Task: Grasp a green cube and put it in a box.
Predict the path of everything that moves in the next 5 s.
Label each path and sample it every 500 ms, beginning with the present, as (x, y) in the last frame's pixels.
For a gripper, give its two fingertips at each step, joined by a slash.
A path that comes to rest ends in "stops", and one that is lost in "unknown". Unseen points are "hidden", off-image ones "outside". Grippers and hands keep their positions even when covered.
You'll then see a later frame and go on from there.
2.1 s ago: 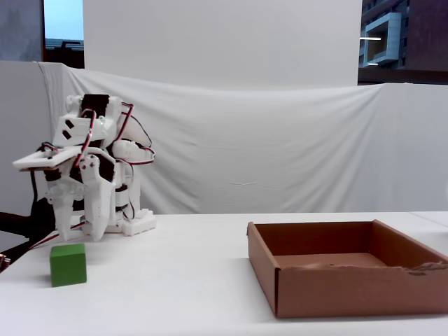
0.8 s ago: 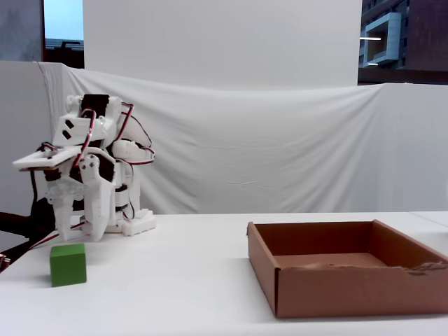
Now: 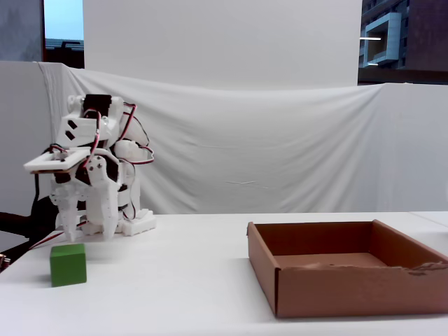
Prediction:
white robot gripper: (72, 241)/(108, 240) (73, 203)/(111, 202) (63, 216)/(104, 217) (53, 218)/(97, 217) (49, 225)/(98, 222) (49, 234)/(104, 227) (31, 240)/(90, 232) (25, 250)/(86, 241) (30, 263)/(92, 254) (39, 270)/(98, 259) (45, 271)/(95, 262)

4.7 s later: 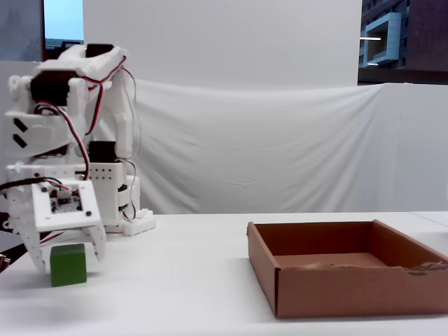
green cube: (68, 265) (68, 265) (68, 265) (76, 257) (89, 245) (112, 225) (151, 198) (196, 189) (236, 197) (268, 207) (283, 211)
white robot gripper: (42, 272)/(100, 261) (46, 270)/(92, 262) (46, 269)/(90, 262) (54, 261)/(97, 255) (68, 247)/(109, 242) (92, 227)/(131, 221) (133, 201)/(167, 194) (179, 192)/(209, 184) (223, 201)/(249, 192) (256, 210)/(278, 200) (271, 214)/(293, 203)

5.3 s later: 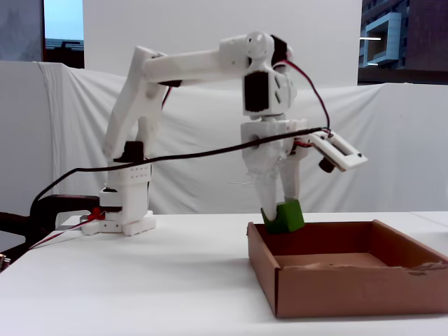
green cube: (283, 217) (285, 226) (285, 236) (285, 246) (286, 250) stops
white robot gripper: (272, 220)/(293, 210) (274, 229)/(293, 219) (255, 219)/(279, 210) (231, 204)/(262, 197) (172, 208)/(205, 204) (91, 225)/(122, 224) (68, 238)/(97, 238) stops

